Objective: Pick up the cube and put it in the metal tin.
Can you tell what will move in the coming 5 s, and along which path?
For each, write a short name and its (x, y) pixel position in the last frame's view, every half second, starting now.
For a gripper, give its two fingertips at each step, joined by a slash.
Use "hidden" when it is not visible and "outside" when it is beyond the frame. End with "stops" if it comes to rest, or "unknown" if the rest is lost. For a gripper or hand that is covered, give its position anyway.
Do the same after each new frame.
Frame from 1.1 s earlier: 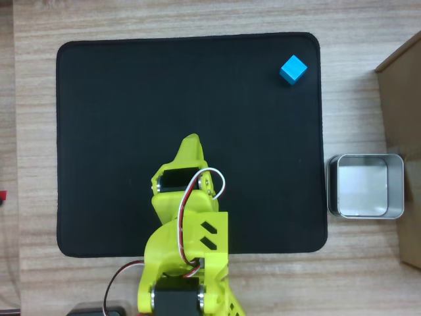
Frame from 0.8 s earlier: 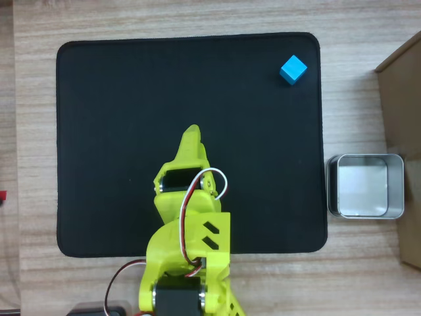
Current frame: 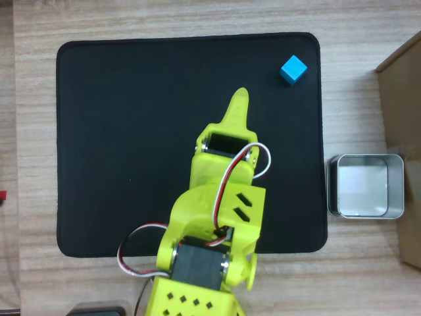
blue cube: (293, 70) (293, 70) hidden hidden hidden hidden hidden (372, 129) (383, 173) (385, 174) hidden
gripper: (240, 115)/(245, 94) (291, 93)/(312, 62) (287, 84)/(307, 54) (288, 81)/(309, 54) (281, 80)/(293, 65) (282, 73)/(289, 64) (325, 73)/(336, 64) (371, 131)/(381, 124) (386, 180)/(396, 174) (375, 184)/(418, 156) (393, 148)/outside

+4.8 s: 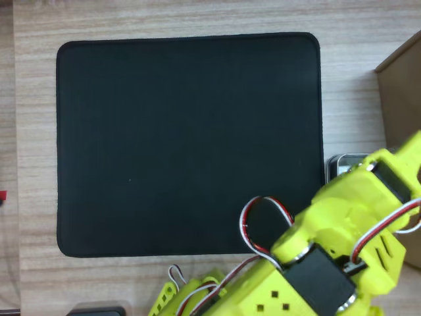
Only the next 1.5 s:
gripper: (384, 164)/outside (346, 107)/(363, 93) (235, 109)/(235, 109) (212, 118)/(212, 118)

